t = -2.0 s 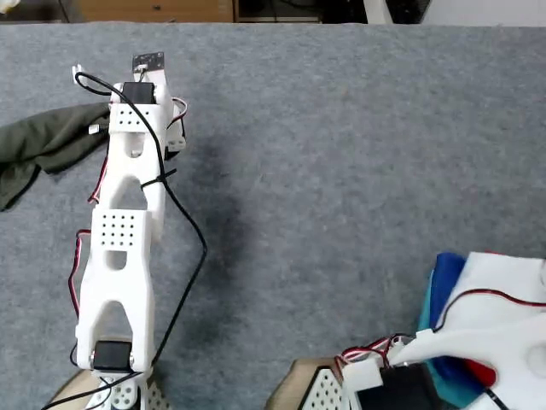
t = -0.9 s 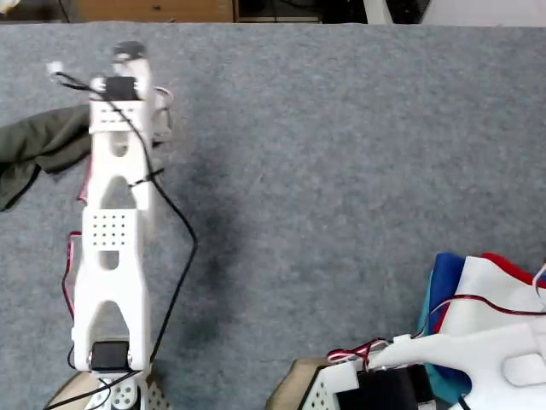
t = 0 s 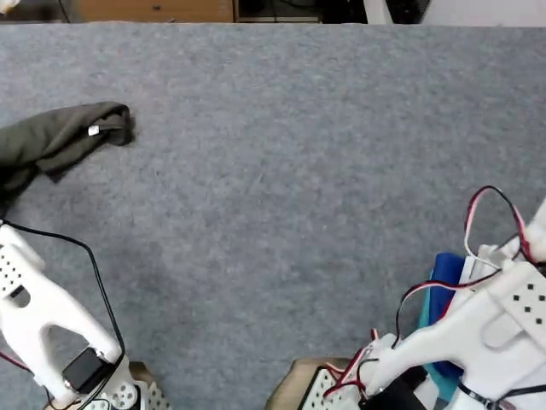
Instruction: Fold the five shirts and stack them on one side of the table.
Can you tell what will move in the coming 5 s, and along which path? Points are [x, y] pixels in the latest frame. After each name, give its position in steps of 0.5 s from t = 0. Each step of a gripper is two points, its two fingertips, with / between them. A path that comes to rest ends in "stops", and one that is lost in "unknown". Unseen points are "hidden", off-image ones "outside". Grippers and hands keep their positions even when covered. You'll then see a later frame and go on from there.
olive green shirt: [47, 145] [48, 148] [74, 141] [156, 152] [188, 195] [192, 202] [192, 202] [194, 191] [198, 187] stops
left gripper: outside outside outside [143, 161]/[155, 161] [165, 206]/[194, 208] [60, 228]/[104, 218] [8, 265]/[43, 247] [43, 252]/[88, 235] [94, 213]/[133, 196] [102, 191]/[139, 179] [102, 190]/[140, 179]
right gripper: [488, 295]/[505, 303] [482, 289]/[499, 297] [471, 287]/[488, 295] [463, 283]/[481, 291] [426, 272]/[446, 278] [306, 240]/[330, 234] [226, 230]/[252, 214] [222, 204]/[243, 193] [241, 195]/[251, 190] stops

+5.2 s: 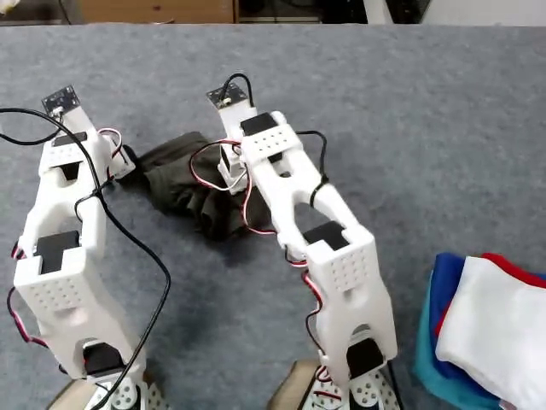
olive green shirt: [200, 185] [200, 185] [199, 184] [198, 186] [196, 188] [198, 192] [198, 192] [214, 178] [234, 161] [254, 143] [261, 139]
left gripper: [102, 190]/[140, 179] [103, 189]/[135, 180] [104, 188]/[113, 185] [94, 188]/[107, 180] [84, 188]/[101, 174] [81, 188]/[91, 182] [80, 188]/[89, 184] stops
right gripper: [244, 192]/[253, 188] [244, 192]/[253, 188] [244, 190]/[253, 186] [241, 192]/[252, 187] [238, 194]/[251, 188] [284, 165]/[301, 161] [264, 175]/[282, 168] [275, 170]/[291, 164] [300, 157]/[312, 154] [324, 145]/[334, 143] [310, 142]/[330, 139]

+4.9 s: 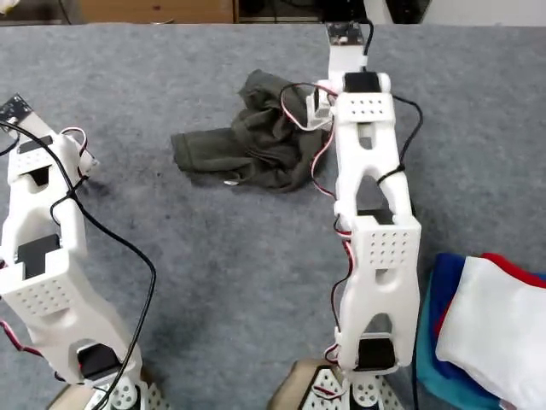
olive green shirt: [261, 139] [261, 139] [267, 135] [273, 131] [270, 136] stops
right gripper: [325, 135]/[346, 133] [251, 169]/[270, 160] [280, 156]/[289, 152] [301, 136]/[317, 131] [235, 182]/[250, 173] [229, 193]/[241, 185] stops

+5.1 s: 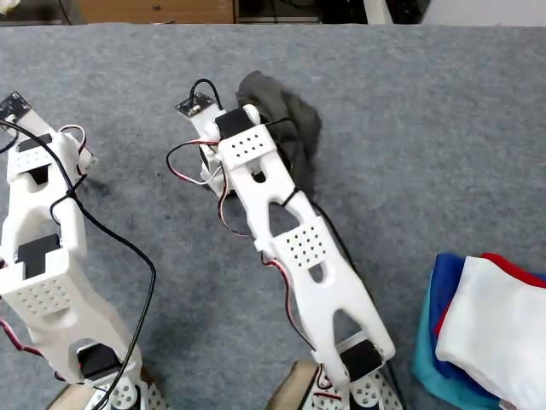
left gripper: [78, 186]/[86, 183] [78, 186]/[86, 183] [78, 186]/[86, 183] [78, 186]/[86, 183] [78, 186]/[86, 183] [78, 186]/[86, 183] [78, 186]/[86, 183] [78, 186]/[86, 183] [91, 186]/[101, 183] [157, 184]/[175, 183] [210, 182]/[229, 183]
right gripper: [229, 193]/[241, 185] [229, 193]/[241, 185] [229, 193]/[241, 185] [245, 170]/[260, 162] [260, 146]/[279, 138] [257, 145]/[277, 136] [258, 148]/[274, 140] [290, 126]/[307, 120] [328, 105]/[345, 100] [354, 107]/[372, 105] [355, 116]/[374, 114]

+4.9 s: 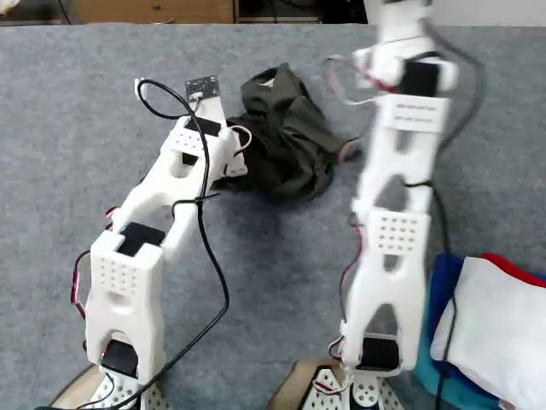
olive green shirt: [277, 143] [273, 143] [266, 146] [262, 147] [265, 146] [268, 144] [282, 145] [312, 149] stops
left gripper: [210, 183]/[234, 184] [199, 178]/[208, 178] [130, 173]/[142, 171] [63, 168]/[81, 163] [88, 167]/[106, 161] [112, 165]/[132, 159] [127, 164]/[147, 157] [127, 164]/[147, 157] [127, 164]/[147, 157] [120, 163]/[141, 156] [120, 163]/[141, 156]
right gripper: [375, 109]/[394, 109] [320, 128]/[338, 125] [330, 127]/[342, 125] [336, 129]/[346, 127] [345, 130]/[355, 129] [354, 132]/[364, 131] [380, 140]/[391, 142] [432, 161]/[446, 165] [299, 124]/[321, 115] [254, 147]/[275, 133] [246, 153]/[262, 142]

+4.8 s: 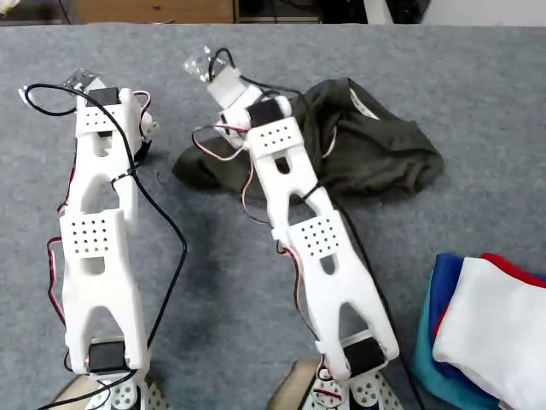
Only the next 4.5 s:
olive green shirt: [312, 149] [312, 149] [313, 148] [313, 146] [315, 149] [318, 152] [321, 156] [322, 156] [325, 156] [330, 153]
left gripper: [120, 163]/[141, 156] [120, 163]/[141, 156] [120, 163]/[141, 156] [120, 163]/[141, 156] [123, 165]/[143, 159] [126, 167]/[146, 161] [129, 169]/[149, 164] [162, 175]/[182, 174] [196, 179]/[212, 180] [200, 167]/[210, 167]
right gripper: [242, 155]/[263, 141] [252, 149]/[260, 143] [278, 132]/[287, 126] [305, 114]/[314, 109] [341, 133]/[350, 130] [379, 161]/[389, 161] [416, 189]/[427, 191] [424, 195]/[434, 197] stops

